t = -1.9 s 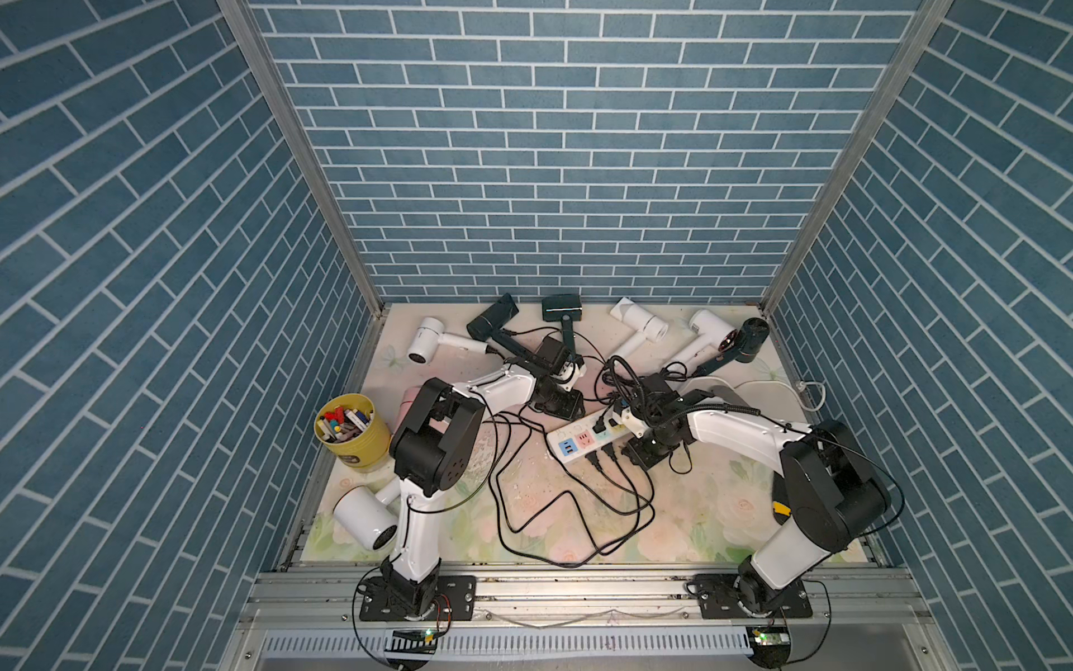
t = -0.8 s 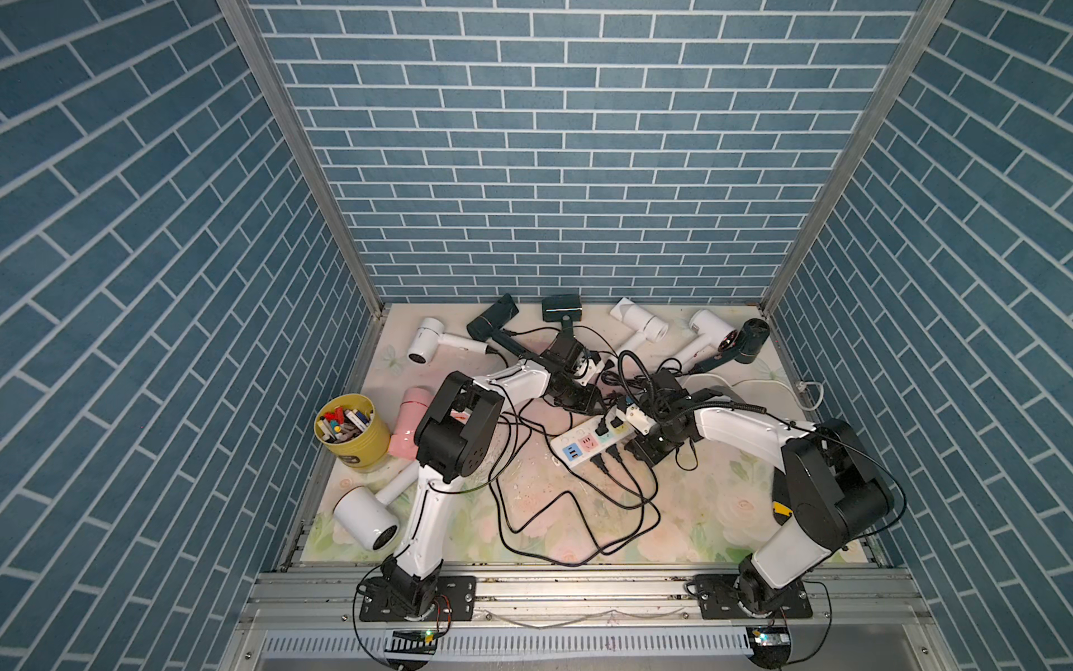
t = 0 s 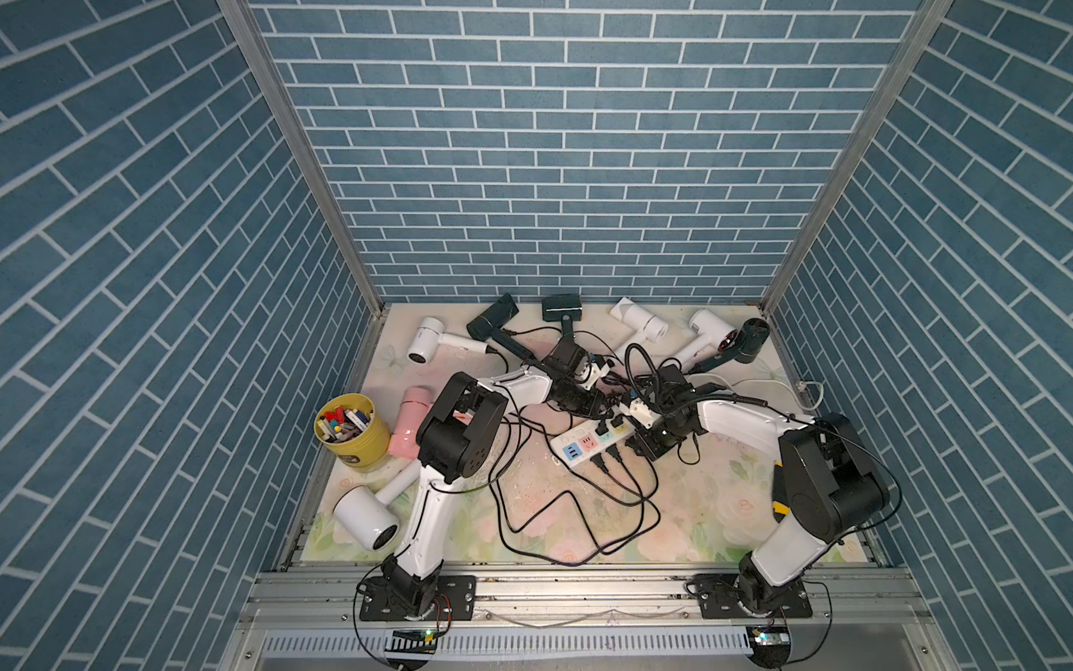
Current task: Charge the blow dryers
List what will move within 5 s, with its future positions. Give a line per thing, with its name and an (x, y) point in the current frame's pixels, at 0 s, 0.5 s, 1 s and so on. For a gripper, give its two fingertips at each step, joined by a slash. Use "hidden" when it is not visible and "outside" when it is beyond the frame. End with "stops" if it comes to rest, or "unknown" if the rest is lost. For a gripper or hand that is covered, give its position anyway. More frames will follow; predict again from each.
left gripper: (604, 419)/(610, 408) (604, 420)/(610, 409) (604, 421)/(610, 409) (603, 421)/(610, 409) (602, 416)/(609, 404) (602, 416)/(609, 404) (602, 416)/(609, 405) (601, 417)/(608, 404) (592, 416)/(598, 396) (561, 433)/(566, 404) (520, 465)/(525, 432)
right gripper: (630, 443)/(644, 460) (630, 442)/(643, 459) (630, 441)/(642, 458) (630, 441)/(642, 458) (629, 438)/(642, 456) (627, 436)/(640, 454) (628, 435)/(641, 453) (634, 436)/(646, 455) (646, 435)/(657, 458) (672, 416)/(679, 445) (673, 444)/(687, 478)

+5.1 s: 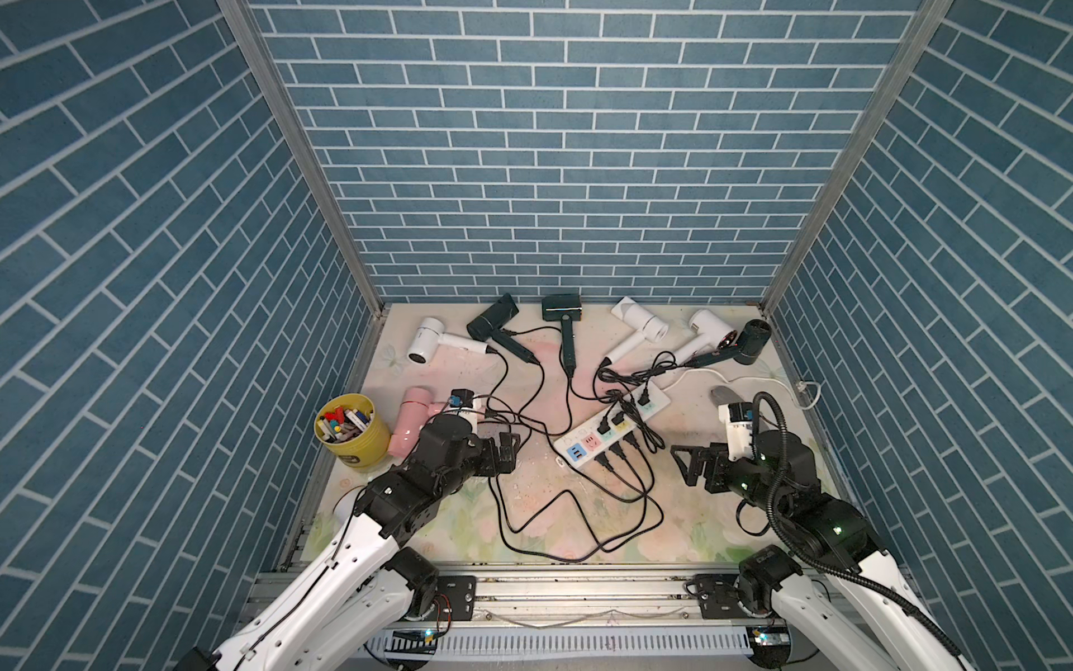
white power strip: (612, 426) (612, 426) (612, 426) (612, 426) (613, 427) (620, 432) (630, 445) stops
left gripper: (515, 470)/(520, 436) (512, 465)/(514, 428) (525, 438)/(526, 401) (528, 401)/(526, 369) (507, 396)/(502, 367) (511, 397)/(505, 371) (517, 394)/(512, 370) (529, 383)/(531, 364) (530, 371)/(546, 352) (511, 377)/(541, 354) (490, 385)/(530, 357)
right gripper: (672, 448)/(687, 483) (667, 433)/(674, 466) (669, 384)/(676, 416) (615, 346)/(618, 373) (589, 360)/(592, 385) (594, 388)/(602, 410) (614, 388)/(617, 410) (639, 340)/(635, 363) (642, 353)/(667, 378) (640, 364)/(671, 386) (635, 368)/(667, 386)

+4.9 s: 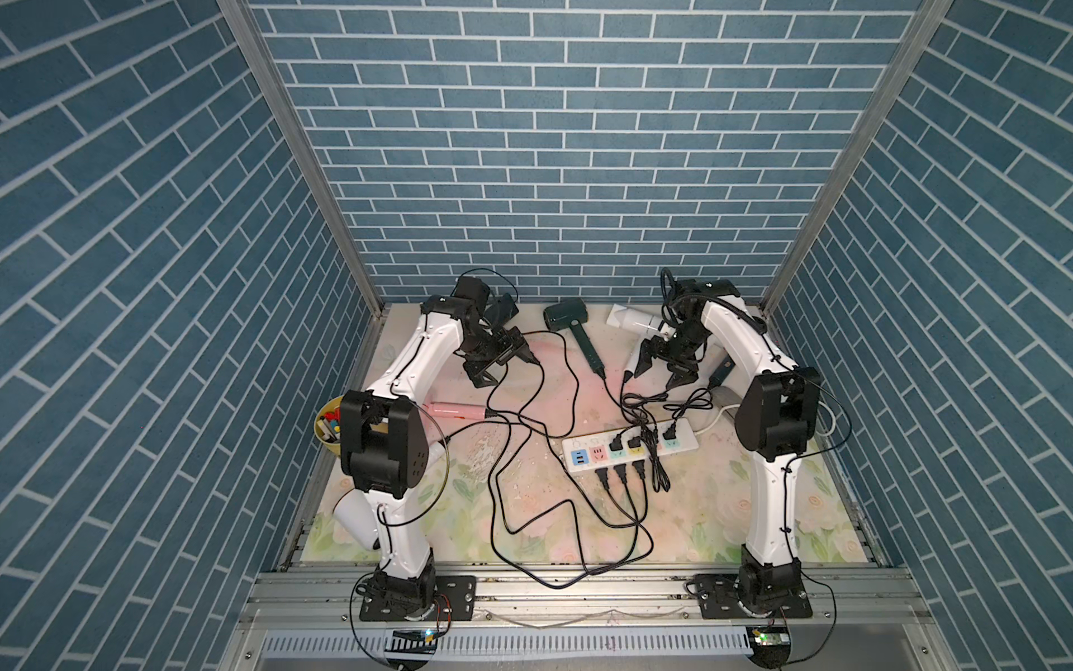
left gripper: (493, 386)/(535, 359) (480, 384)/(511, 347) (481, 379)/(511, 342) (482, 383)/(513, 345) (483, 383)/(513, 346) (474, 365)/(509, 330) (471, 346)/(507, 313) (479, 347)/(513, 315) (491, 361)/(521, 329) (486, 376)/(511, 342) (481, 379)/(510, 344)
right gripper: (637, 369)/(669, 388) (627, 366)/(659, 381) (619, 369)/(647, 386) (607, 357)/(628, 377) (601, 345)/(619, 367) (610, 330)/(632, 351) (621, 318)/(647, 337) (609, 330)/(635, 346) (578, 360)/(602, 371) (572, 384)/(590, 388) (568, 381)/(587, 386)

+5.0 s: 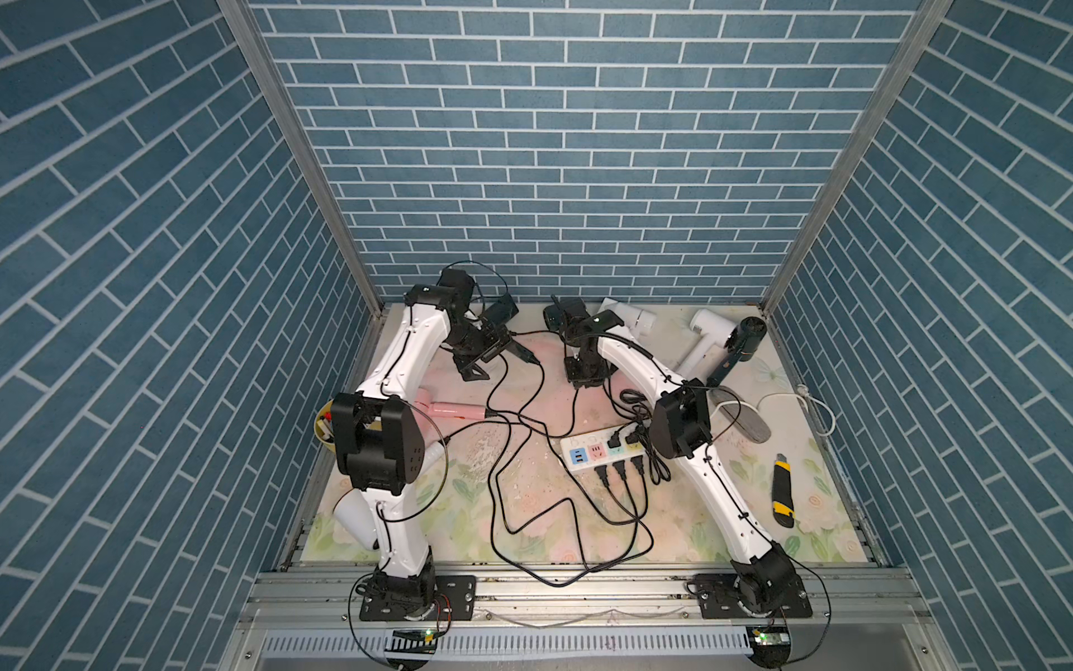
black plug: (508, 332) (508, 335) (516, 344) (516, 344) (518, 344) (522, 347) (538, 383) (536, 386) (539, 377) (554, 386) (556, 388)
left gripper: (481, 379)/(510, 344) (480, 386)/(508, 347) (479, 386)/(510, 348) (478, 386)/(510, 349) (479, 384)/(510, 347) (488, 375)/(514, 335) (518, 361)/(535, 322) (507, 372)/(531, 342) (535, 393)/(539, 373) (540, 383)/(544, 365) (545, 378)/(550, 362)
right gripper: (568, 381)/(587, 386) (570, 389)/(588, 393) (577, 406)/(594, 410) (572, 385)/(589, 389) (572, 381)/(589, 385) (573, 368)/(590, 375) (566, 363)/(572, 383) (564, 365)/(571, 385) (560, 370)/(567, 390) (564, 379)/(573, 398) (581, 382)/(590, 403)

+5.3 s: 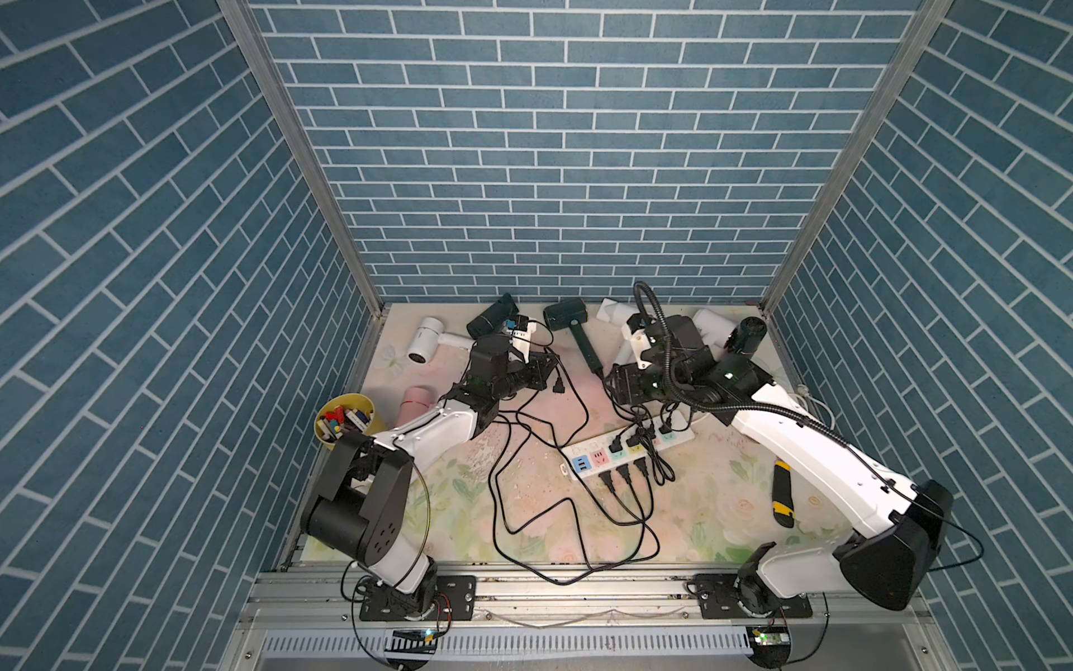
black plug: (558, 384) (580, 394) (588, 401) (586, 406) (587, 411) (590, 414) (591, 416) (592, 422) (596, 433) hidden hidden
left gripper: (550, 376)/(555, 361) (570, 389)/(571, 374) (578, 396)/(577, 381) (577, 398)/(574, 383) (577, 400)/(573, 385) (577, 401)/(573, 386) (577, 400)/(573, 385) (576, 399)/(573, 384) (572, 400)/(570, 385) (564, 406)/(562, 391) (552, 415)/(551, 402)
right gripper: (605, 379)/(612, 403) (593, 388)/(598, 408) (584, 394)/(590, 413) (581, 400)/(588, 418) (581, 407)/(591, 423) (583, 411)/(593, 426) (584, 413)/(594, 428) (586, 418)/(596, 433) (589, 431)/(599, 443) (591, 442)/(601, 453) (592, 452)/(602, 464)

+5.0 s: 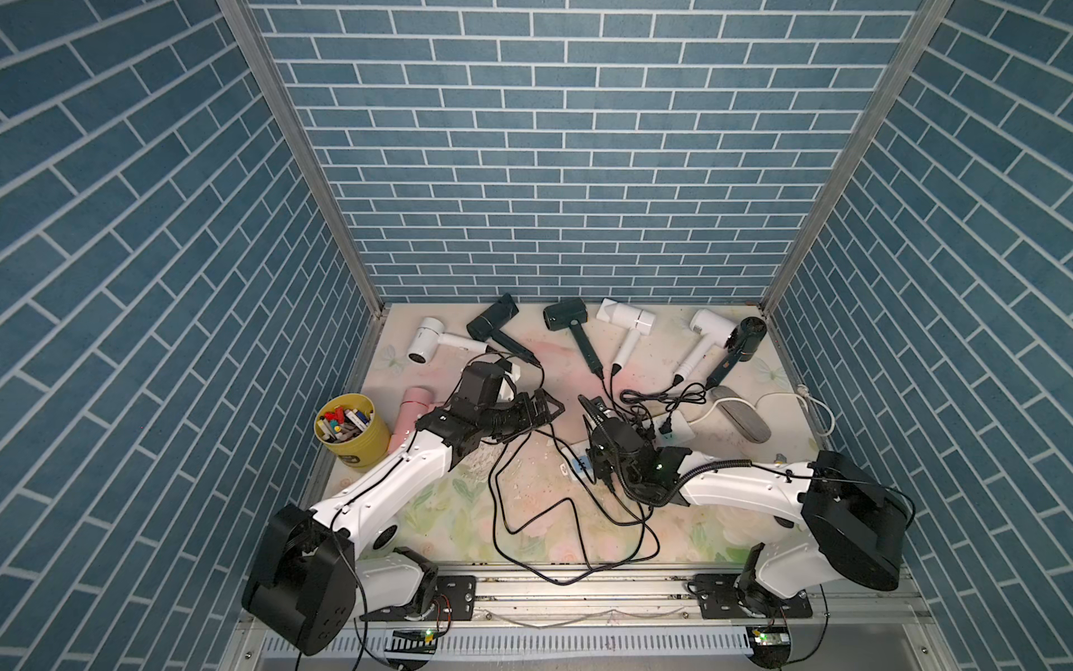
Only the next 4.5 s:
left gripper: (552, 416)/(550, 403) (552, 417)/(550, 404) (552, 418)/(550, 404) (550, 420)/(549, 407) (550, 421)/(548, 408) (549, 422)/(547, 409) (547, 427)/(544, 408) (523, 423)/(520, 395) (485, 435)/(485, 404) (464, 431)/(464, 403)
right gripper: (592, 453)/(602, 465) (591, 454)/(601, 466) (590, 455)/(600, 466) (593, 455)/(603, 466) (594, 455)/(604, 466) (595, 455)/(605, 467) (604, 456)/(611, 478) (644, 447)/(654, 477) (707, 423)/(706, 450) (736, 419)/(728, 443)

